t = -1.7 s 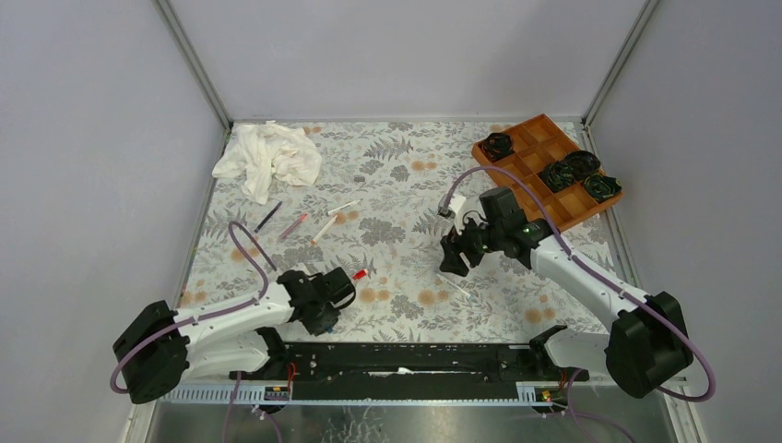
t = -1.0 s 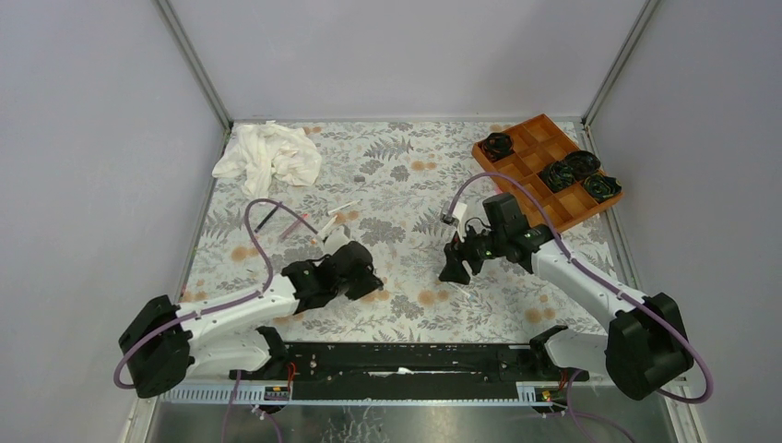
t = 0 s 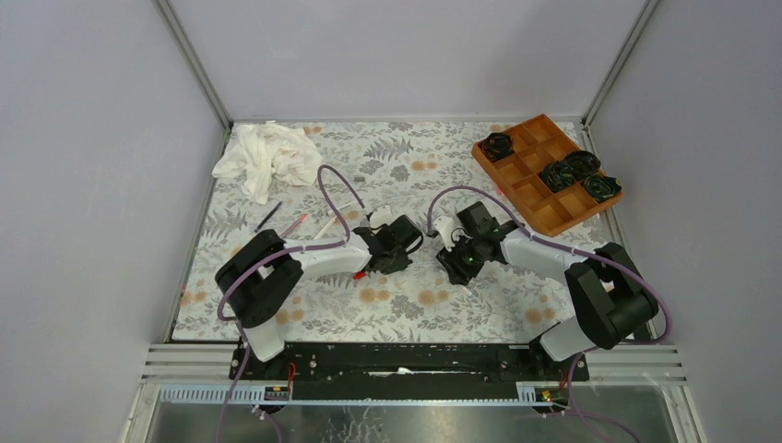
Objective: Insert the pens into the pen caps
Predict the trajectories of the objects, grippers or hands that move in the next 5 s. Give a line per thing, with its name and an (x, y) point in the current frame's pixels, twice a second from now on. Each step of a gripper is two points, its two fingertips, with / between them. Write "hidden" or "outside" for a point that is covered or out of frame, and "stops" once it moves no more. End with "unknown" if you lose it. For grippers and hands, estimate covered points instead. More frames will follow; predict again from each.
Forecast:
white pen with blue tip: (455, 284) (460, 280) (457, 268) (452, 266) (451, 269) (453, 265) (455, 255) (458, 251) stops
robot's left gripper: (401, 264)/(401, 264) (389, 260)/(393, 258) (384, 261)/(396, 256) (417, 255)/(427, 256) (440, 247)/(445, 247) (446, 243)/(446, 243) (449, 231)/(449, 231) (449, 228)/(451, 228) (387, 224)/(408, 226) (390, 252)/(404, 254) (387, 260)/(395, 264)
robot's right gripper: (452, 282)/(458, 273) (455, 277)/(457, 274) (453, 270)/(453, 270) (445, 257)/(445, 257) (444, 258)/(444, 258) (445, 259)/(445, 256) (445, 261)/(444, 258) (445, 260)/(445, 260) (449, 260)/(450, 259) stops

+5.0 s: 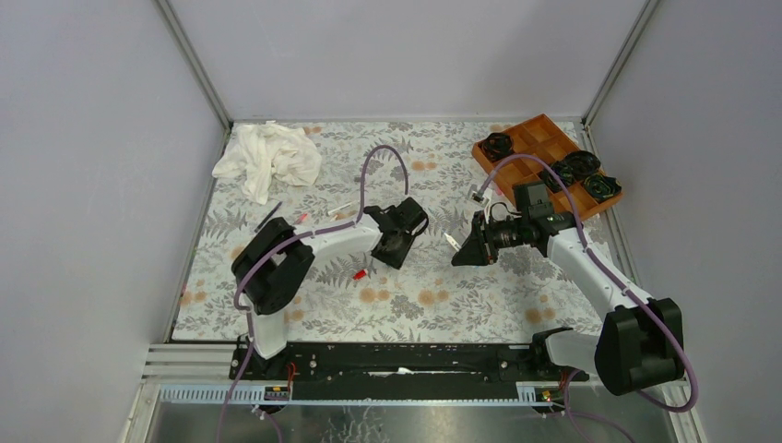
white pen with blue tip: (457, 247) (457, 247) (457, 247) (455, 249) (443, 255) (438, 250) stops
blue pen cap: hidden hidden hidden hidden (401, 238) (413, 227) (417, 225) stops
robot's left gripper: (387, 260)/(395, 264) (388, 259)/(394, 262) (392, 260)/(392, 260) (396, 257)/(396, 257) (400, 233)/(400, 233) (412, 222)/(412, 222) (418, 220)/(418, 220) stops
robot's right gripper: (452, 261)/(453, 260) (452, 261)/(453, 259) (452, 261)/(453, 259) (450, 265)/(451, 263) (435, 267)/(436, 266) stops

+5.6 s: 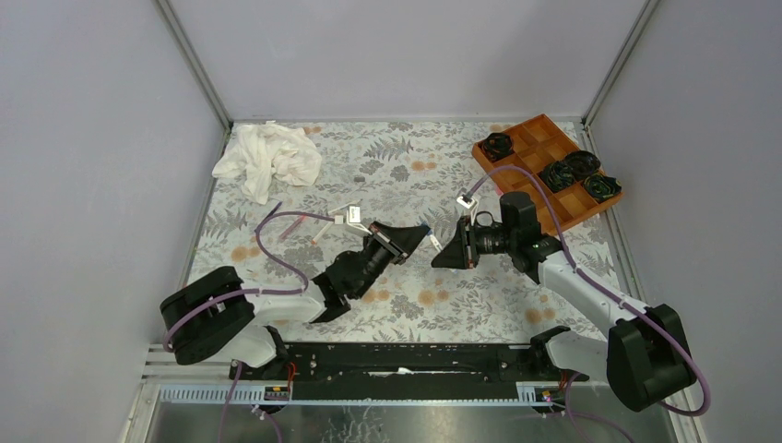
blue pen cap: (426, 226) (431, 222) (430, 217) (428, 218) (428, 220) (431, 217) stops
robot's left gripper: (429, 227)/(429, 227) (435, 224)/(435, 224) (433, 221)/(433, 221) (438, 217)/(438, 217) (433, 225)/(433, 225) (434, 222)/(434, 222) stops
robot's right gripper: (431, 263)/(432, 261) (436, 257)/(437, 256) stops

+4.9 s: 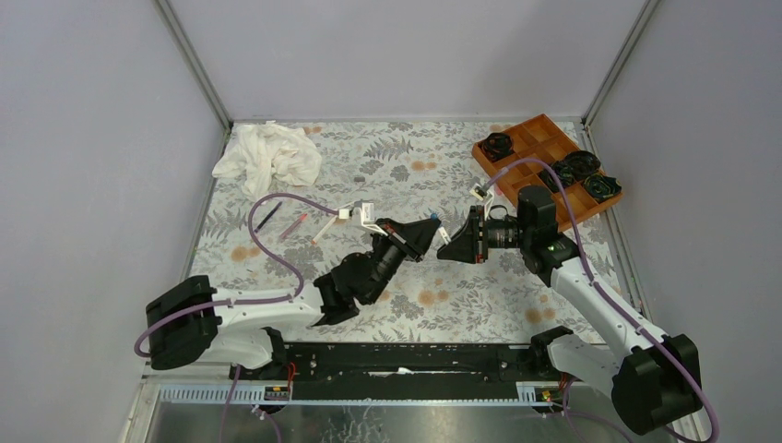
white pen with blue tip: (446, 237) (446, 235) (447, 231) (449, 223) stops
robot's left gripper: (440, 222)/(440, 222) (441, 226)/(445, 226) (435, 245)/(451, 248) (406, 220)/(420, 230) (434, 201)/(446, 216) (446, 195)/(454, 204) (452, 197)/(452, 197) (454, 191)/(454, 192) (458, 194)/(459, 194) (456, 194)/(457, 194) (454, 200)/(455, 200)
robot's right gripper: (437, 253)/(437, 251) (438, 250)/(438, 249) (438, 245)/(438, 243) (439, 238)/(439, 236) (442, 244)/(441, 242) (442, 244)/(441, 242) (441, 244)/(441, 242) (441, 236)/(441, 234) stops

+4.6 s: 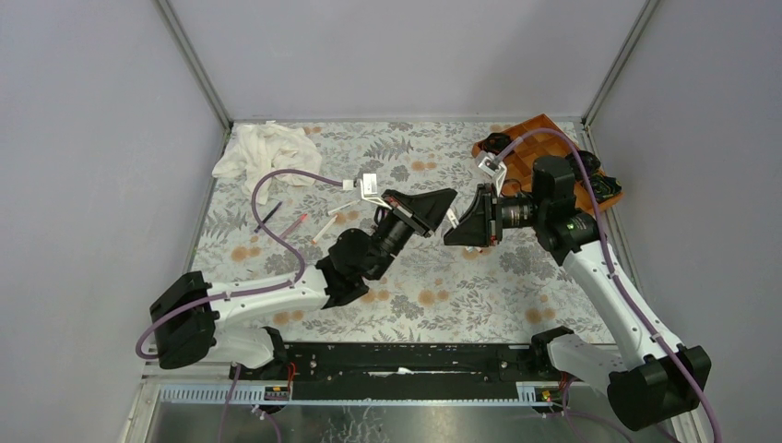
robot's left gripper: (456, 195)/(457, 195) (456, 202)/(457, 202) (459, 211)/(460, 211) (448, 214)/(449, 214) (453, 225)/(462, 223) (438, 246)/(455, 246) (413, 235)/(430, 240) (434, 217)/(447, 223) (446, 208)/(446, 208) (442, 211)/(442, 211) (411, 206)/(431, 207)

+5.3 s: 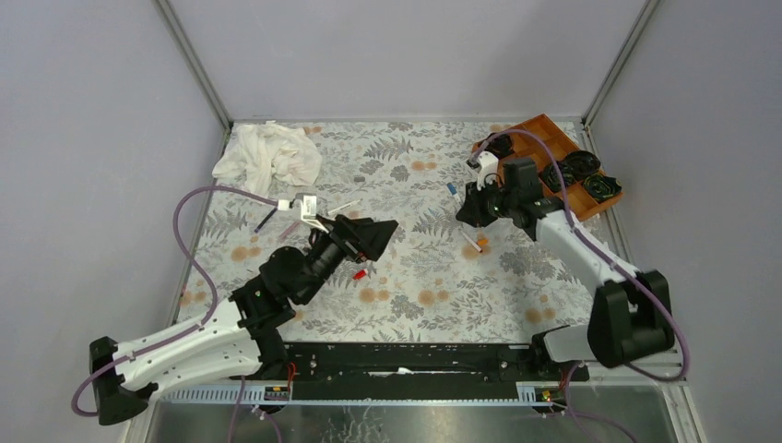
white pen with red end: (470, 241) (470, 241) (470, 241) hidden hidden hidden hidden (470, 241) (468, 239) (453, 227) (445, 234)
robot's left gripper: (375, 221)/(397, 223) (365, 248)/(387, 248) (364, 249)/(385, 250) (367, 245)/(393, 249) (372, 246)/(402, 253) (372, 256)/(401, 263) (381, 254)/(408, 259) (385, 253)/(411, 257) (398, 258)/(417, 258) (413, 245)/(423, 246) (431, 221)/(440, 221)
robot's right gripper: (458, 216)/(460, 215) (466, 206)/(468, 205) (457, 215)/(470, 209) (452, 207)/(465, 192) (450, 250)/(459, 228) (465, 246)/(475, 233) (470, 249)/(478, 241) (471, 245)/(474, 242) (469, 244)/(469, 244) (453, 229)/(453, 229) (446, 236)/(446, 236)

